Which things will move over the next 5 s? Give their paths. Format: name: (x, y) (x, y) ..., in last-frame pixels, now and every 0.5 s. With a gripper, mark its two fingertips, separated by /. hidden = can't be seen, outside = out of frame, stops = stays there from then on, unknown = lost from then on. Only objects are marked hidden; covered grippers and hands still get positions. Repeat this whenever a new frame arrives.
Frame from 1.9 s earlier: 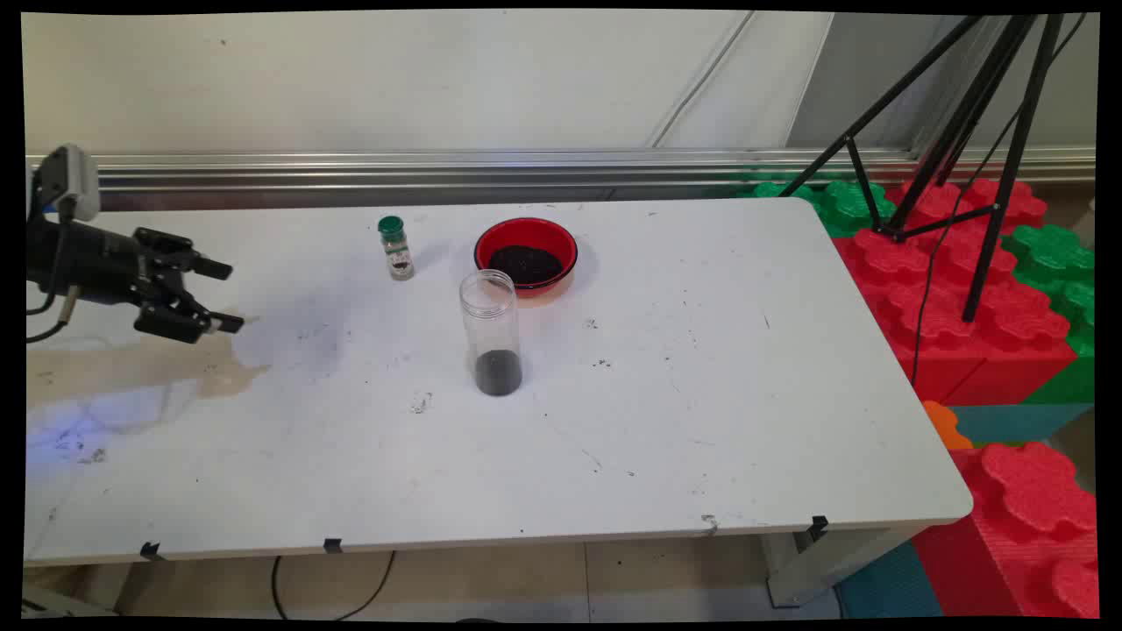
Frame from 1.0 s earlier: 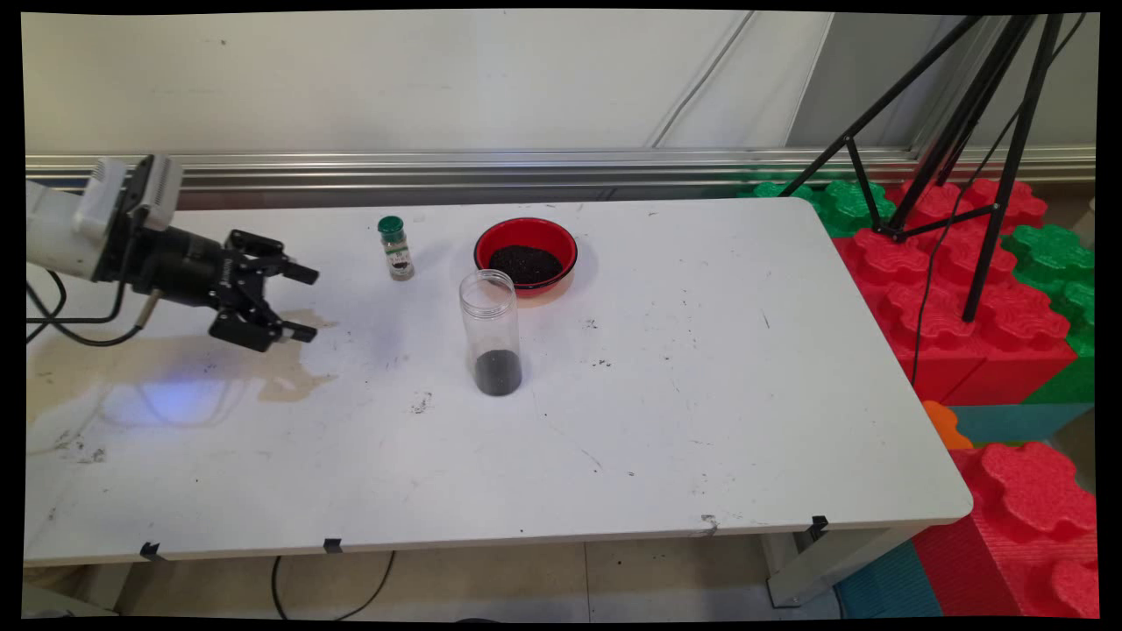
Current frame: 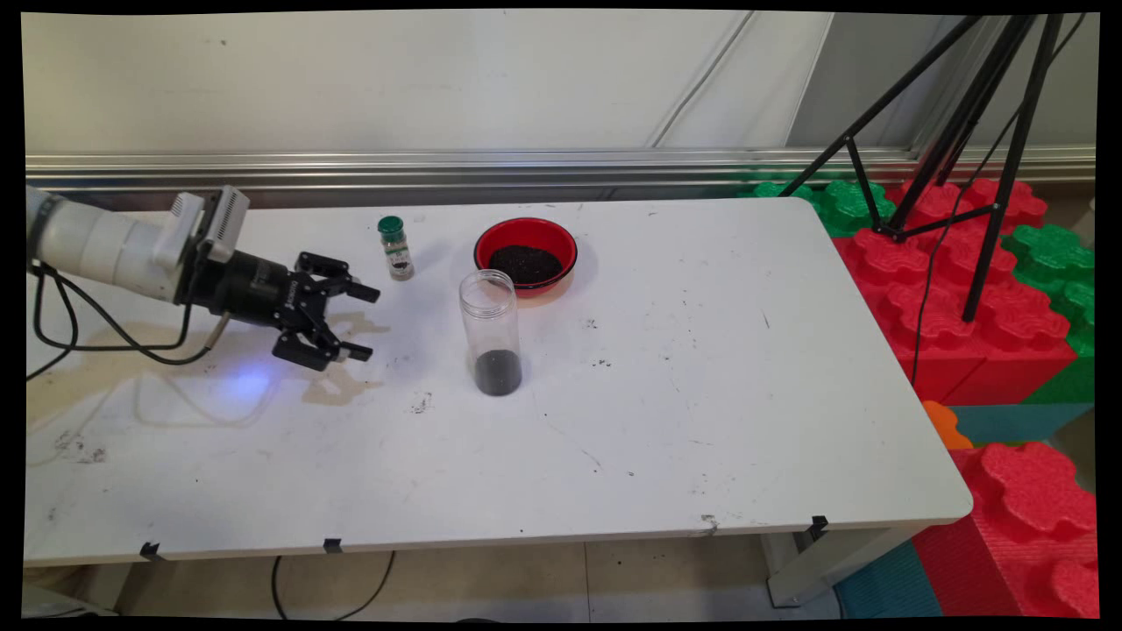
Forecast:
black two-finger gripper: (379, 296)/(372, 354) (404, 309)/(395, 369) (429, 316)/(422, 376) (456, 320)/(449, 380) (482, 323)/(477, 384) (497, 326)/(492, 384) (501, 327)/(497, 385) (500, 329)/(496, 387) (501, 332)/(498, 389) (506, 333)/(504, 389) (514, 342)/(512, 377)

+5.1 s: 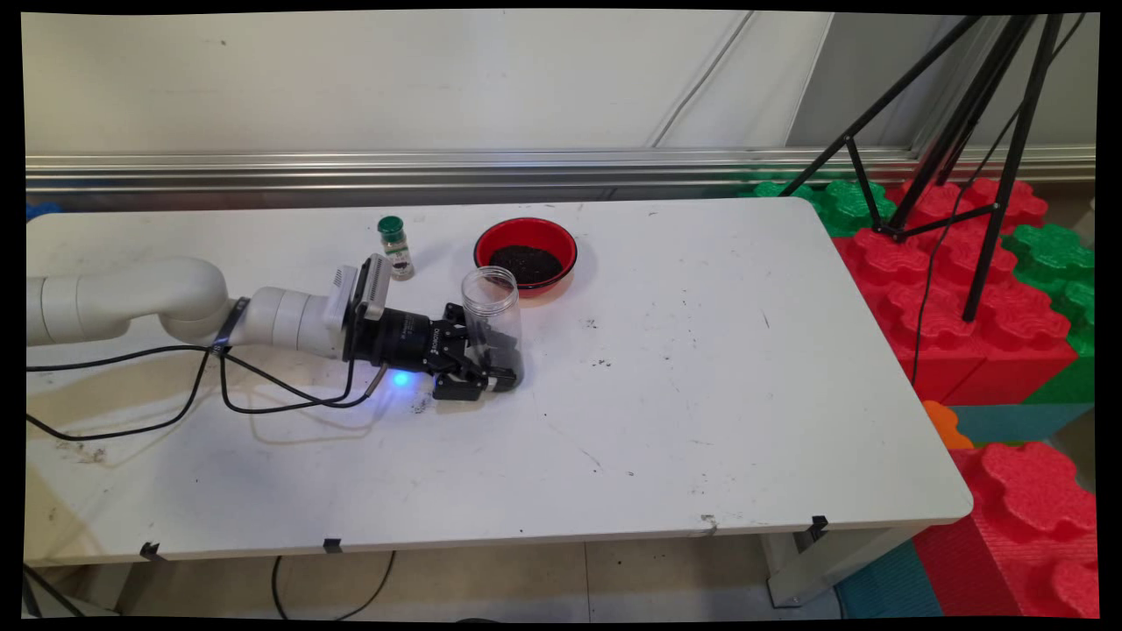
clear plastic jar: (494, 330) (492, 331) (483, 324) (481, 306) (488, 293) (495, 280) (503, 267) (512, 263) (520, 264) (528, 261) (539, 259)
black two-finger gripper: (515, 344)/(514, 375) (513, 345)/(511, 378) (506, 340)/(503, 372) (504, 329)/(500, 358) (510, 326)/(508, 344) (516, 323)/(516, 330) (524, 318)/(526, 313) (536, 313)/(542, 297) (544, 309)/(554, 284) (553, 304)/(563, 269) (564, 297)/(574, 256)

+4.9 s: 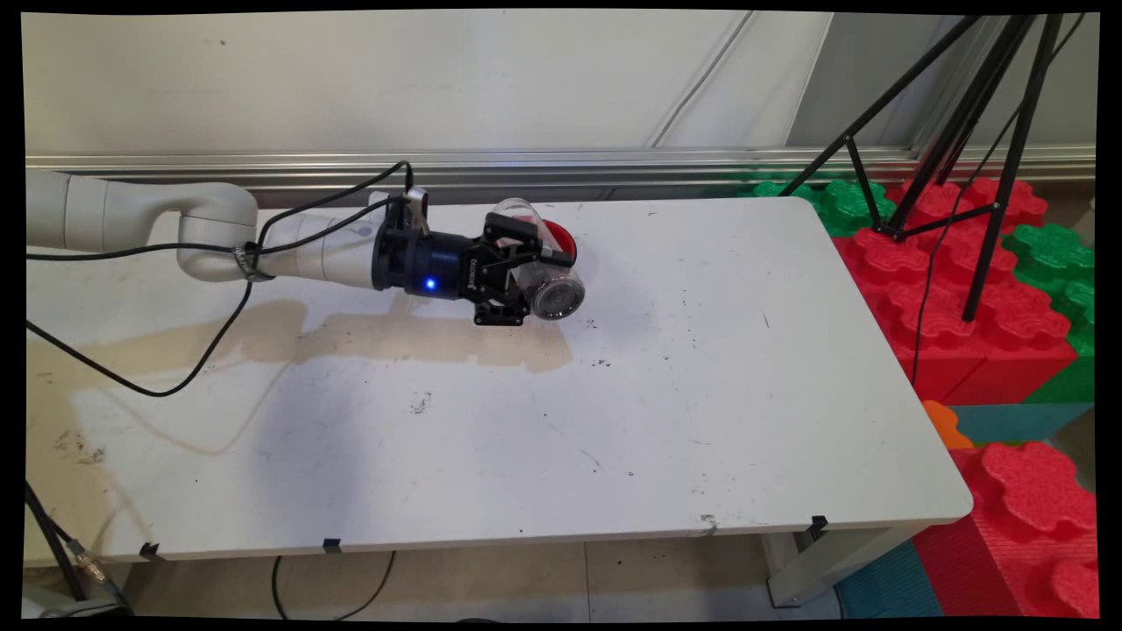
clear plastic jar: (538, 259) (547, 255) (555, 250) (561, 243) (563, 237) (565, 229) (566, 221) (566, 213) (567, 205) (568, 197) (568, 190)
black two-finger gripper: (563, 298)/(573, 258) (573, 288)/(582, 244) (584, 279)/(591, 230) (591, 269)/(598, 219) (593, 261)/(600, 210) (595, 251)/(602, 201) (598, 240)/(604, 193) (600, 230)/(605, 185) (601, 222)/(604, 178) (602, 214)/(603, 170) (603, 207)/(602, 164)

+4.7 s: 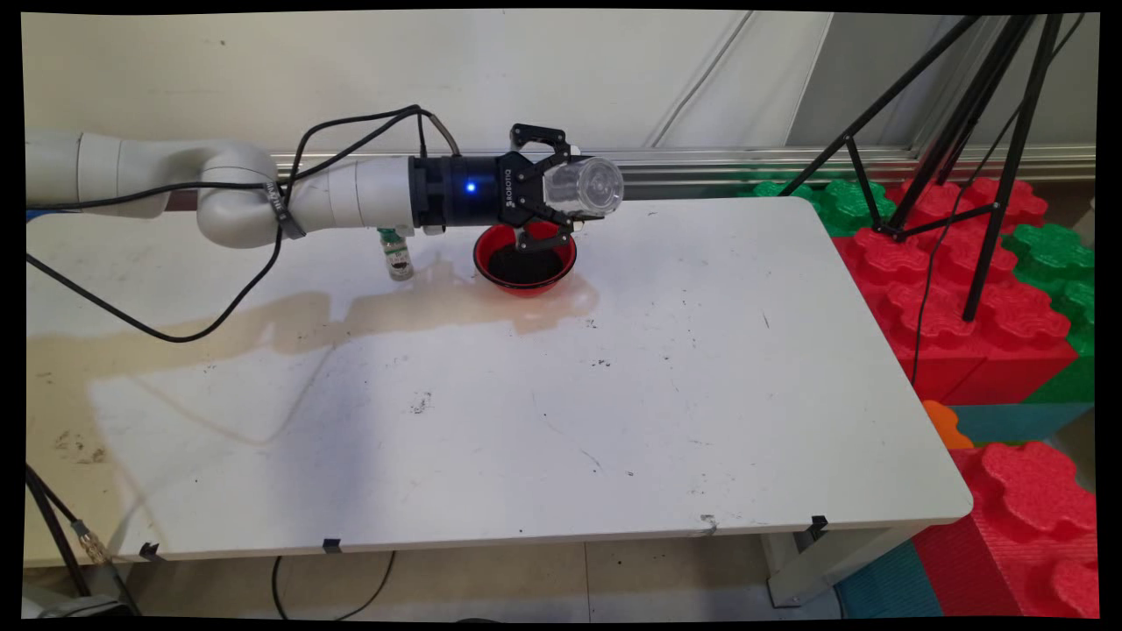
clear plastic jar: (568, 193) (568, 188) (567, 183) (564, 179) (561, 173) (558, 167) (554, 163) (546, 161) (538, 161) (538, 163) (532, 171)
black two-finger gripper: (603, 210)/(603, 167) (603, 205)/(601, 162) (603, 199)/(599, 157) (601, 190)/(592, 148) (601, 180)/(587, 140) (599, 170)/(582, 133) (596, 161)/(577, 126) (588, 156)/(567, 123) (579, 154)/(558, 123) (579, 154)/(556, 124) (571, 161)/(550, 132)

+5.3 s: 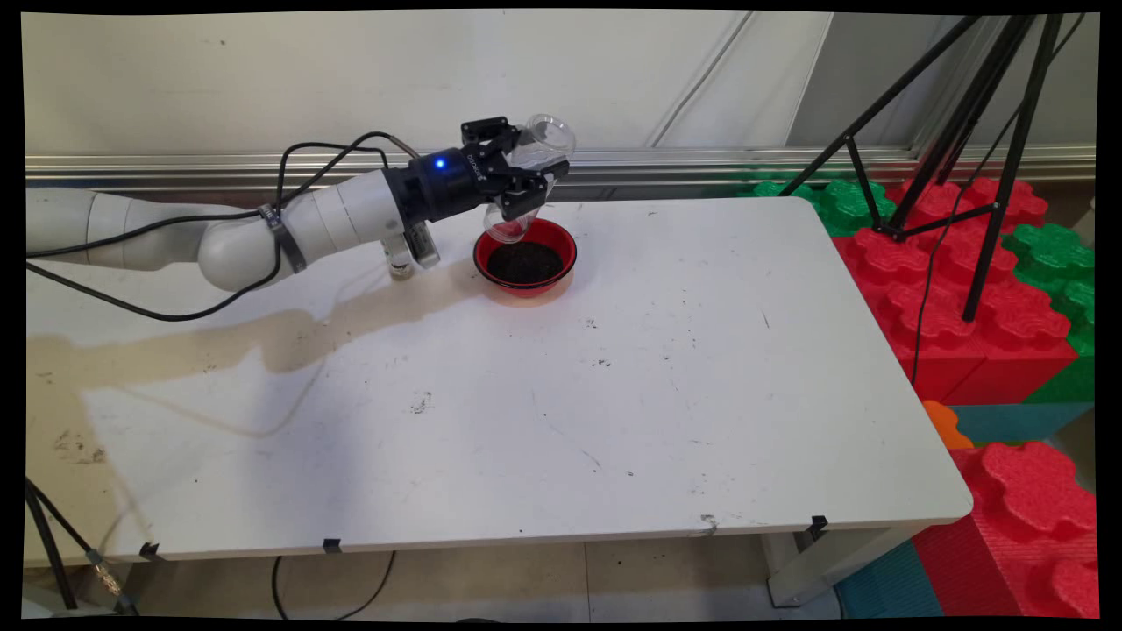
clear plastic jar: (529, 177) (529, 177) (536, 176) (542, 181) (545, 189) (545, 202) (539, 216) (532, 224) (526, 220) (519, 223) (508, 241)
black two-finger gripper: (568, 167)/(547, 137) (569, 168)/(547, 137) (574, 172)/(556, 137) (579, 190)/(567, 150) (580, 207)/(578, 163) (578, 224)/(583, 176) (569, 247)/(576, 208) (560, 265)/(569, 237) (553, 269)/(559, 257) (546, 275)/(549, 277) (531, 291)/(533, 309)

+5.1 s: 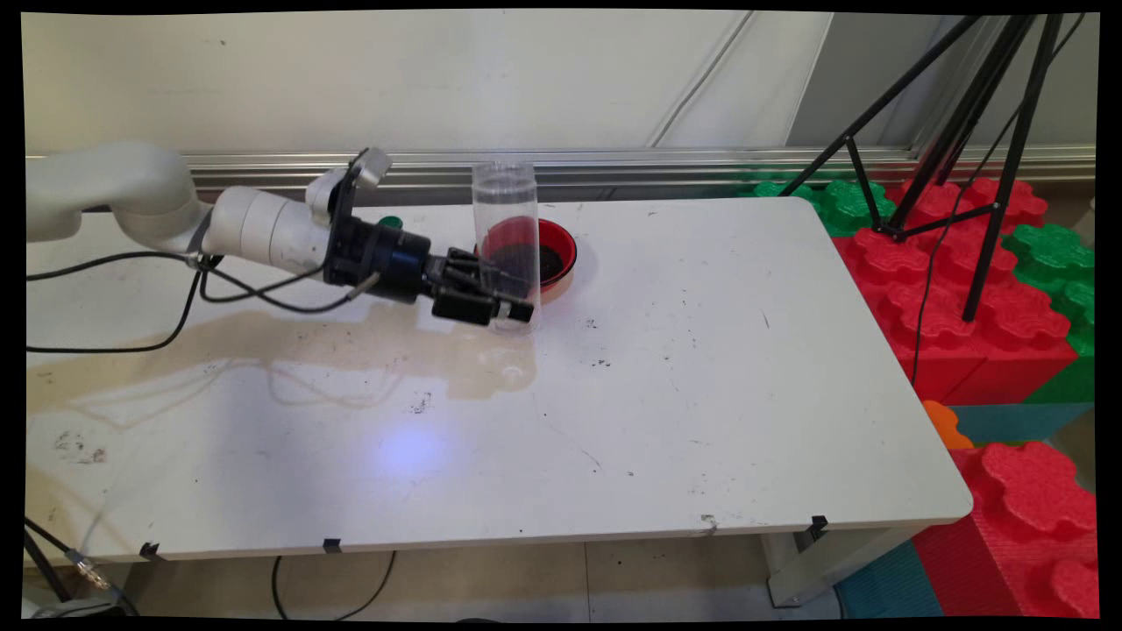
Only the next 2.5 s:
clear plastic jar: (507, 244) (505, 288) (506, 326) (509, 348) (513, 360) (515, 363)
black two-finger gripper: (529, 293)/(531, 314) (525, 324)/(523, 360) (525, 350)/(521, 389) (526, 367)/(523, 407) (529, 375)/(525, 416) (531, 373)/(528, 419)

